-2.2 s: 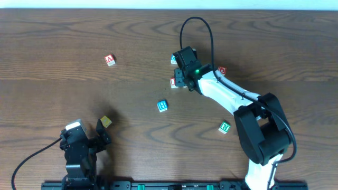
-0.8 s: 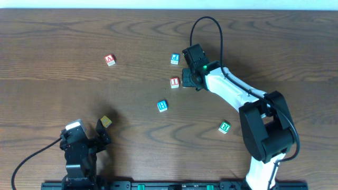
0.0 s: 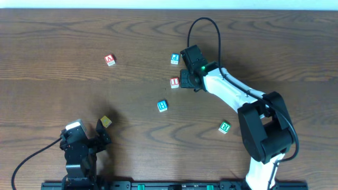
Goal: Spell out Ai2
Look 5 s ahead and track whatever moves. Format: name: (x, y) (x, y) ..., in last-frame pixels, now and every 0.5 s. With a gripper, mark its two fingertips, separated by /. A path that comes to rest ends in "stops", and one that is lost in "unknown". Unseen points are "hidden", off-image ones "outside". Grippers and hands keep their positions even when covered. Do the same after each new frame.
robot's left gripper: (74, 129)/(99, 121) (74, 129)/(99, 121) (74, 129)/(99, 121) (74, 129)/(99, 121) (74, 129)/(99, 121) (74, 129)/(99, 121) (74, 129)/(99, 121) (73, 128)/(98, 120) (77, 116)/(103, 110) (80, 75)/(106, 70) (88, 47)/(111, 42)
robot's right gripper: (189, 81)/(189, 81) (192, 79)/(192, 79) (184, 62)/(184, 62) (175, 61)/(200, 55) (187, 55)/(219, 49) (220, 102)/(251, 98) (219, 98)/(249, 96) (215, 102)/(243, 99) (214, 102)/(242, 99) (215, 102)/(243, 99) (220, 100)/(248, 99)

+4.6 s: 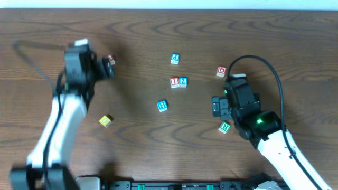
robot's left gripper: (81, 65)/(106, 60) (92, 50)/(114, 45) (99, 51)/(120, 46) (99, 48)/(120, 43) (92, 58)/(111, 47) (96, 62)/(113, 52) (100, 67)/(116, 57) (103, 65)/(115, 58) (104, 64)/(113, 59) (105, 64)/(112, 60) (106, 66)/(111, 63)

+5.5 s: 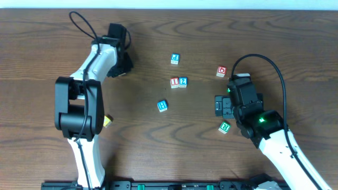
red letter A block: (121, 71) (138, 76) (147, 79) hidden hidden (165, 84) stops
robot's left gripper: (117, 72)/(123, 70) (136, 78)/(142, 77) (149, 81)/(155, 81) (158, 83)/(164, 83) (160, 84)/(166, 83) (162, 85)/(169, 85) (160, 85)/(170, 84) (158, 76)/(169, 75) (145, 66)/(155, 65) (149, 81)/(150, 81) (153, 85)/(153, 85)

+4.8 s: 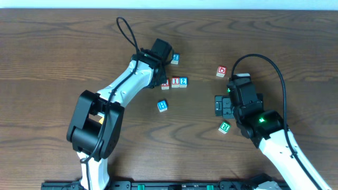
robot's left gripper: (152, 81)/(152, 81) (155, 85)/(155, 85) (158, 84)/(158, 84) (160, 83)/(160, 83) (160, 82)/(161, 82) (162, 81)/(162, 81) (161, 81)/(162, 81) (159, 87)/(160, 87) (165, 91)/(165, 91) (167, 88)/(167, 88) (167, 88)/(168, 88)

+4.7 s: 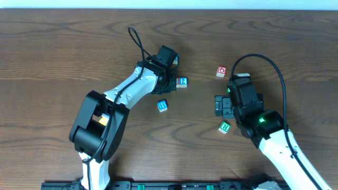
robot's left gripper: (167, 87)/(168, 87) (162, 92)/(163, 92) (124, 69)/(133, 66) (107, 69)/(130, 61) (104, 65)/(127, 57) (56, 76)/(92, 74) (66, 118)/(98, 115) (83, 124)/(110, 122) (83, 121)/(109, 119) stops

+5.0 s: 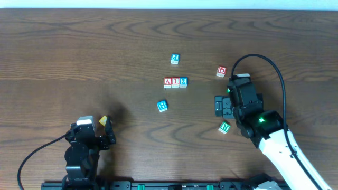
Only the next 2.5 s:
robot's right gripper: (220, 100)/(248, 99) (241, 95)/(274, 97) (272, 123)/(309, 130) (261, 122)/(292, 131) (239, 123)/(264, 131) (237, 124)/(262, 130)

